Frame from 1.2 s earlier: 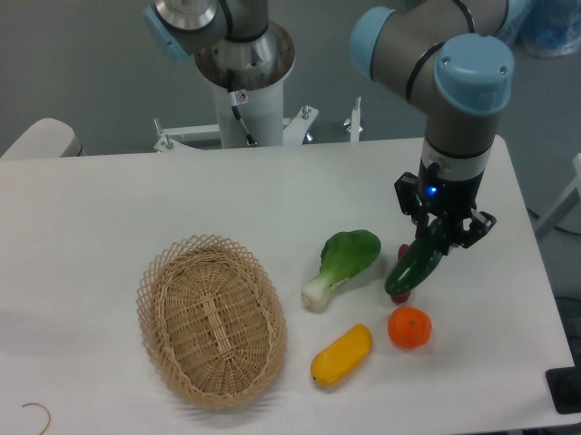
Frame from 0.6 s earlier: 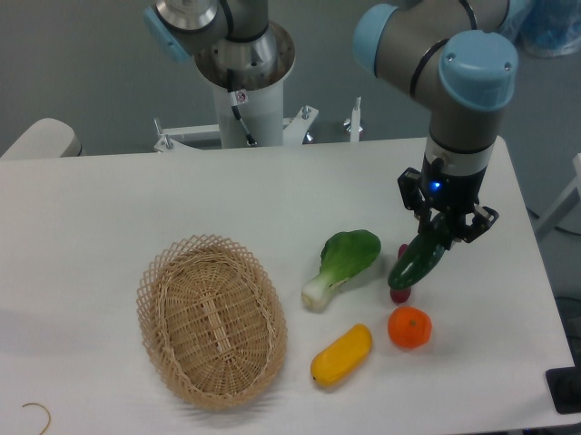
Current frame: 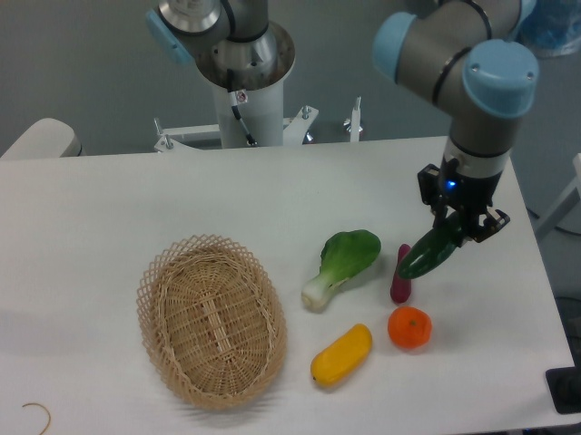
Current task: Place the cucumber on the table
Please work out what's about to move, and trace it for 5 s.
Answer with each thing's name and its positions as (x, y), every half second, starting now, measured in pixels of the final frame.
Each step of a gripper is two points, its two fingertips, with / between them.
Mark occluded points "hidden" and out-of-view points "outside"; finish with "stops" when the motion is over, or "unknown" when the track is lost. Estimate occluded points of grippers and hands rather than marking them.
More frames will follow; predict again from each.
dark green cucumber: (434, 248) (468, 248) (469, 229) (445, 208) (433, 202) (427, 204) (425, 205) stops
gripper: (456, 240)/(438, 228) (498, 248)/(485, 233) (495, 227)/(484, 213) (463, 212)/(457, 197) (453, 207)/(447, 192) (447, 210)/(439, 193) (445, 212)/(436, 192) (441, 212)/(432, 192) (439, 213)/(431, 193) (447, 220)/(431, 183) (481, 235)/(457, 199)

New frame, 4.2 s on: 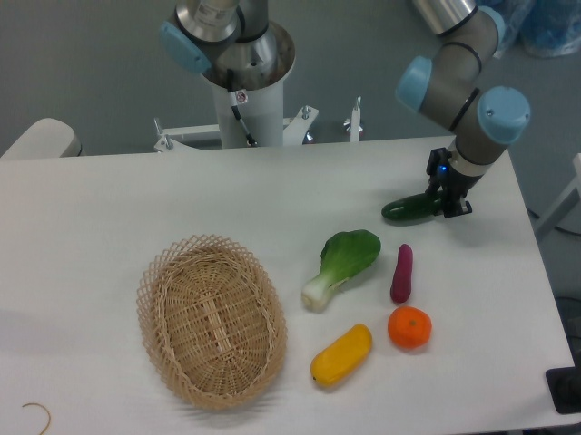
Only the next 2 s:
gripper: (439, 213)/(431, 193) (456, 222)/(439, 185) (490, 242)/(458, 208) (475, 226)/(431, 191) (522, 178)/(481, 142)

